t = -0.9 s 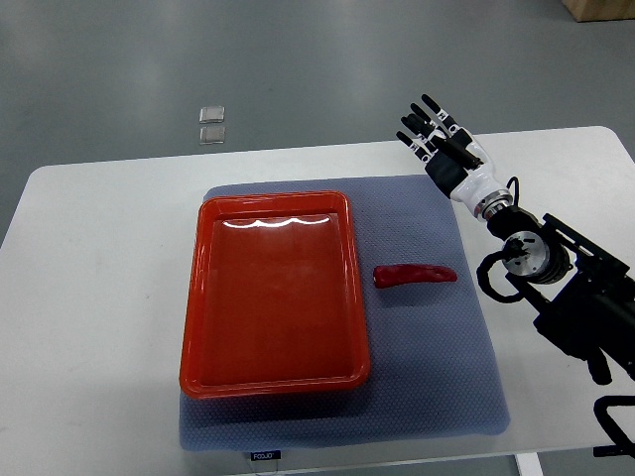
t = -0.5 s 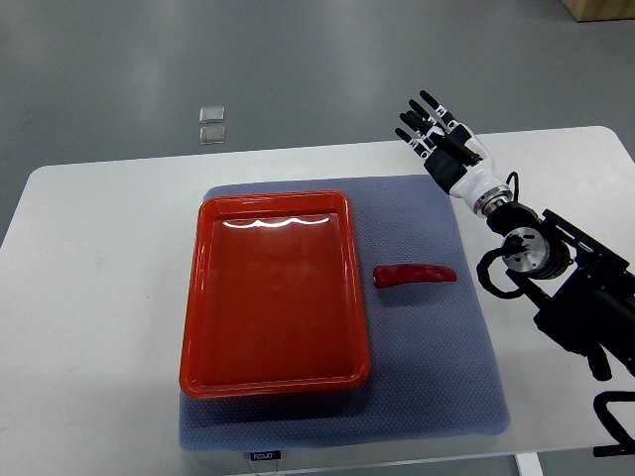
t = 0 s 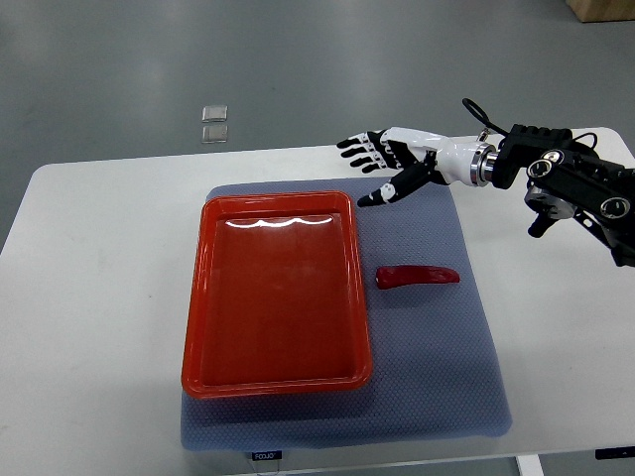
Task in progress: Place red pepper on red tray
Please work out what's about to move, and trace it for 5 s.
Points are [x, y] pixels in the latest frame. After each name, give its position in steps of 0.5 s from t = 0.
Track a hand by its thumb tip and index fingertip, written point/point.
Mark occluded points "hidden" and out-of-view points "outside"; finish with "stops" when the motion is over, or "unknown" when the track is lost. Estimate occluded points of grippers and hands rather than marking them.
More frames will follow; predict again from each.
red pepper: [414, 275] [414, 275] [414, 275] [414, 275] [413, 273] [411, 265] [367, 224] [294, 240] [269, 261] [268, 267] [269, 267]
black and white robot hand: [359, 203]/[338, 145] [377, 236]/[352, 181] [395, 268]/[366, 216] [407, 288]/[376, 243] [408, 287]/[383, 256] [408, 278]/[387, 258] [366, 238]/[345, 217] [295, 252]/[274, 234] [270, 273]/[249, 255] [267, 284]/[240, 258] [262, 251]/[237, 191]

